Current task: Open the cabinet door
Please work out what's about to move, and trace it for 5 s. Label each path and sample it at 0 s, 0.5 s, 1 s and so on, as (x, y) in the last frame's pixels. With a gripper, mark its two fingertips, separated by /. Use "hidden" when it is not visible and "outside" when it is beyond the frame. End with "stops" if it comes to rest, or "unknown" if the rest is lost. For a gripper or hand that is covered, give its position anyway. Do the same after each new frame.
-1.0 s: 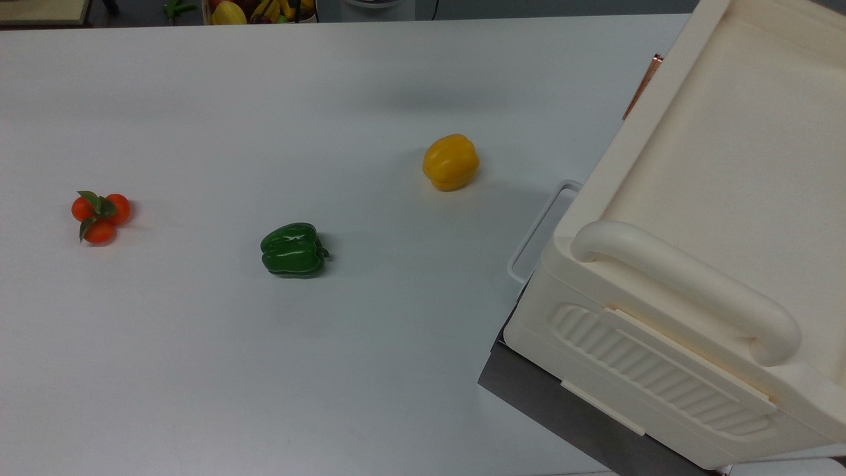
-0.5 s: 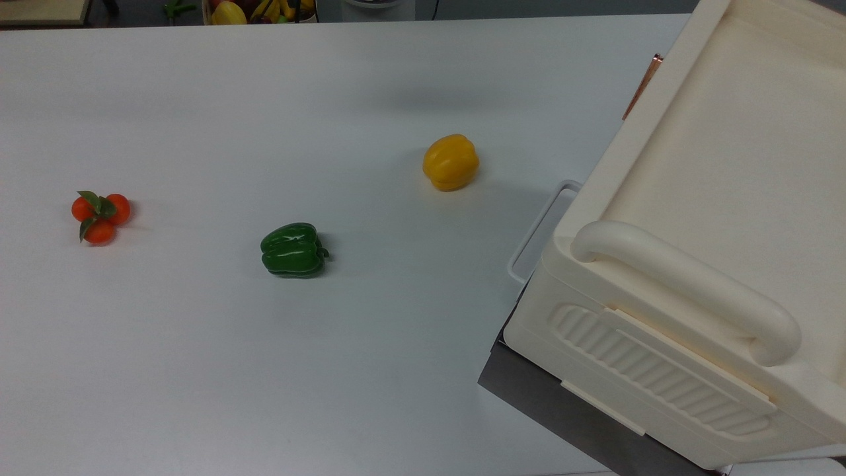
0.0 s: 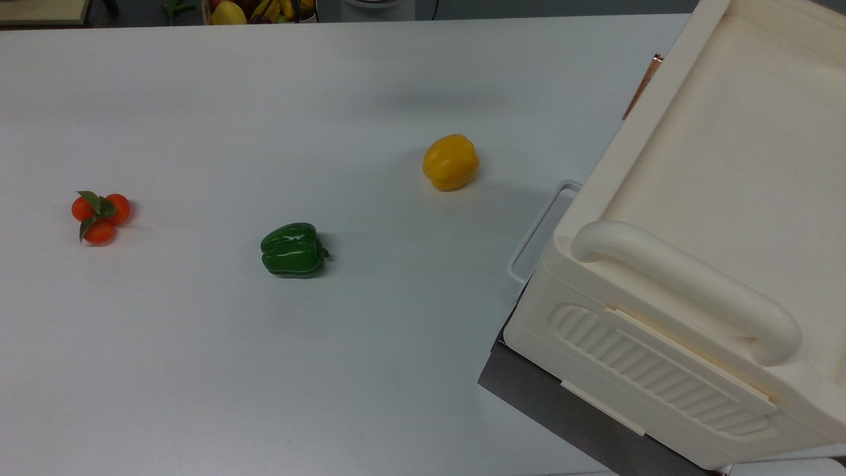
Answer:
cream cabinet door with copper handle: (612, 149) (612, 149) (612, 149) (612, 149) (612, 149) (612, 149) (615, 149) (601, 147) (562, 145) (519, 150) (482, 161)
gripper: (305, 9)/outside (375, 21)/outside (503, 28)/(528, 8) (567, 57)/(584, 43) (619, 73)/(635, 58) (642, 91)/(657, 76) (647, 87)/(654, 80) (626, 77)/(633, 70) (567, 63)/(574, 56) (471, 67)/(481, 60) (387, 83)/(400, 77)

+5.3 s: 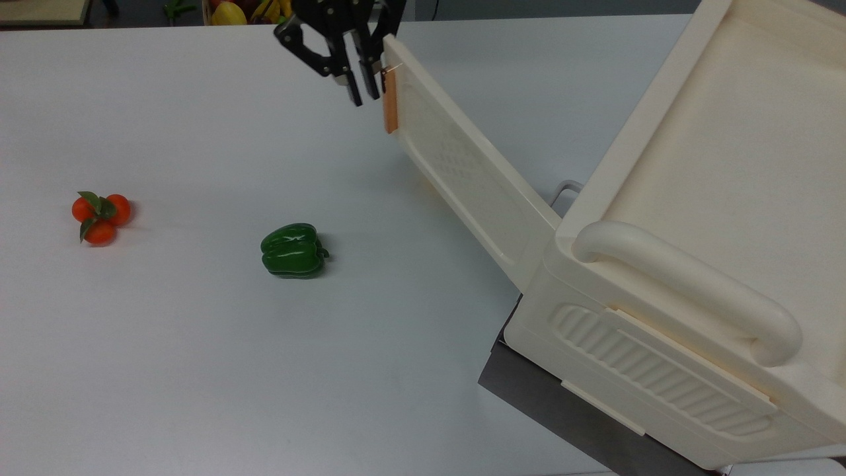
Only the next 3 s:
cream cabinet door with copper handle: (467, 168) (454, 176) (451, 177) (445, 181) stops
gripper: (361, 102)/(375, 96) (331, 89)/(350, 82) (345, 78)/(365, 71) (324, 106)/(344, 99) (287, 119)/(309, 114) (232, 57)/(298, 38) outside

